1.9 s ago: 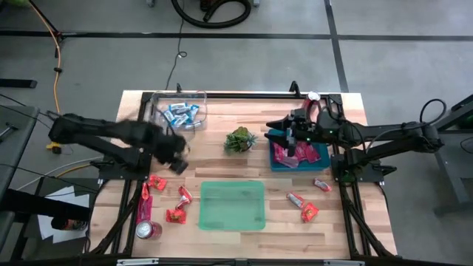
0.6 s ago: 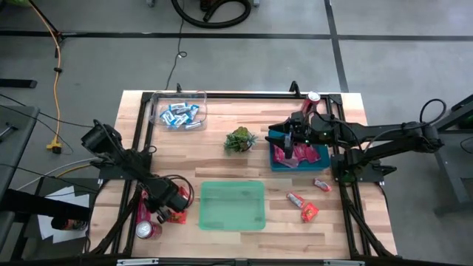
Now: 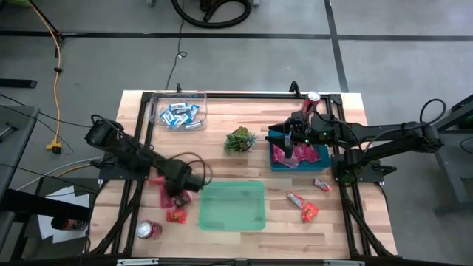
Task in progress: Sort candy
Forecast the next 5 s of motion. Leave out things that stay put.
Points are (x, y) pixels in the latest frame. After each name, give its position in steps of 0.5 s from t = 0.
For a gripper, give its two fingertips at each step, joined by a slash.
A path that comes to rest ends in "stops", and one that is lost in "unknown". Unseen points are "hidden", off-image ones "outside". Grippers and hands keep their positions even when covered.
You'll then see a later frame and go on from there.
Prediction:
pink candy packet: (167, 197) (183, 180) (182, 183) (182, 183) (185, 180) (196, 162) (208, 144) (218, 129) (222, 128) (227, 127) (245, 133)
red square candy packet: (156, 180) (166, 166) hidden hidden hidden hidden hidden (166, 166) stops
robot's left gripper: (171, 194)/(171, 194) (188, 165)/(188, 165) (178, 172)/(178, 172) (176, 172)/(184, 174) (176, 177)/(186, 178) (179, 170)/(180, 170) (200, 131)/(200, 131) (223, 124)/(223, 124) (232, 125)/(232, 125) (232, 124)/(232, 125) (228, 121)/(229, 127)
robot's right gripper: (265, 138)/(268, 129) (265, 137)/(268, 129) (265, 138)/(269, 131) (266, 139)/(270, 131) (266, 139)/(270, 131) (266, 139)/(270, 131) (265, 137)/(269, 130) (259, 135)/(262, 128) (231, 138)/(237, 127) (226, 135)/(230, 127) (243, 125)/(243, 125)

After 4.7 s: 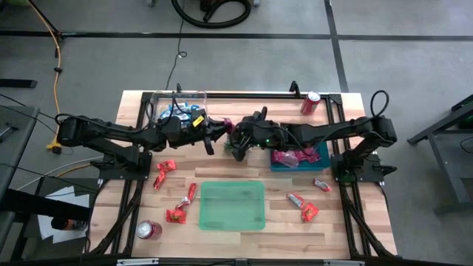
pink candy packet: (228, 127) (257, 137) (285, 147) stops
red and silver candy bar: (296, 199) (296, 199) (296, 199) (296, 199) (296, 199) (296, 199) (296, 199) (296, 199) hidden hidden (243, 183)
robot's left gripper: (232, 124)/(232, 126) (216, 121)/(220, 129) (209, 123)/(214, 130) (210, 125)/(215, 132) (211, 127)/(216, 133) (211, 127)/(216, 133) (211, 126)/(216, 133) (211, 127)/(216, 133) (211, 127)/(216, 133) (211, 127)/(216, 133) (214, 133)/(218, 140)
robot's right gripper: (228, 131)/(229, 131) (265, 123)/(265, 123) (293, 149)/(293, 149) (289, 150)/(292, 150) (282, 150)/(289, 146) (286, 198)/(290, 189) (289, 201)/(296, 190) (290, 197)/(294, 191) (294, 175)/(294, 175) (264, 170)/(264, 170) (239, 181)/(239, 180)

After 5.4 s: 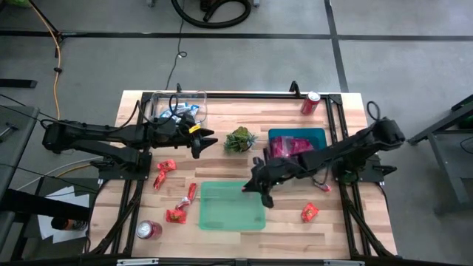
red square candy packet: (310, 212) (310, 212) (310, 212) (310, 212) (310, 212) (308, 212) (305, 211) (303, 211) (289, 207) (272, 203) (258, 199)
robot's right gripper: (243, 190)/(243, 190) (246, 193)/(246, 192) (251, 194)/(251, 187) (272, 186)/(272, 175) (311, 217)/(308, 206) (314, 211)/(311, 200) (311, 208)/(310, 203) (307, 210)/(307, 210) (284, 180)/(284, 180) (253, 188)/(253, 188) (267, 190)/(267, 190)

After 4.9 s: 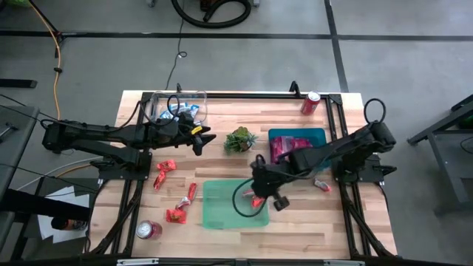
red and silver candy bar: (322, 185) (322, 185) hidden hidden hidden (326, 187) hidden (281, 171) (255, 183) (250, 203) hidden
robot's right gripper: (257, 194)/(257, 194) (306, 187)/(306, 187) (317, 192)/(317, 190) (316, 189)/(317, 179) (314, 189)/(315, 179) (317, 187)/(317, 182) (316, 185)/(316, 185) (281, 171)/(281, 171) (253, 177)/(253, 177) (242, 205)/(242, 205) (248, 217)/(248, 217)

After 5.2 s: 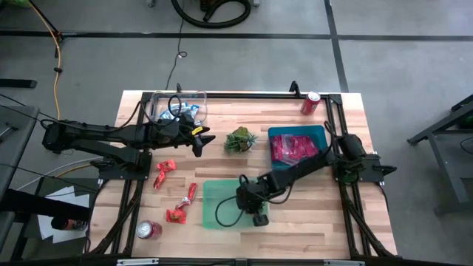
robot's left gripper: (210, 129)/(215, 137) (210, 129)/(215, 137) (210, 129)/(215, 136) (189, 138)/(196, 145) (168, 159)/(175, 166) (167, 164)/(174, 172) (175, 166)/(175, 167) (184, 154)/(184, 154) (174, 160)/(178, 164) (173, 158)/(178, 164) (174, 162)/(175, 163)
robot's right gripper: (246, 213)/(246, 213) (251, 208)/(246, 197) (276, 177)/(274, 165) (285, 166)/(290, 157) (281, 166)/(286, 157) (281, 163)/(286, 155) stops

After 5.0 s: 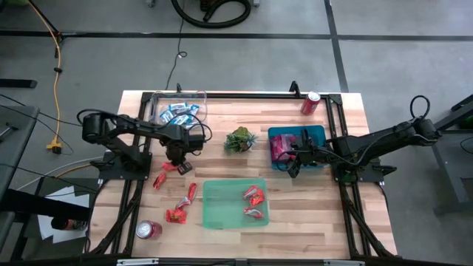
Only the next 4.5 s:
red square candy packet: (171, 166) (174, 164) (174, 164) (174, 164) (177, 163) (183, 150) (205, 140) (211, 167) (217, 194) (219, 196)
robot's left gripper: (174, 162)/(175, 163) (179, 157)/(179, 157) (178, 155)/(180, 157) (174, 157)/(180, 166) (179, 161)/(182, 166) (191, 147)/(191, 147) (210, 132)/(210, 132) (226, 177)/(226, 177) (227, 194)/(227, 194) (226, 196)/(226, 196)

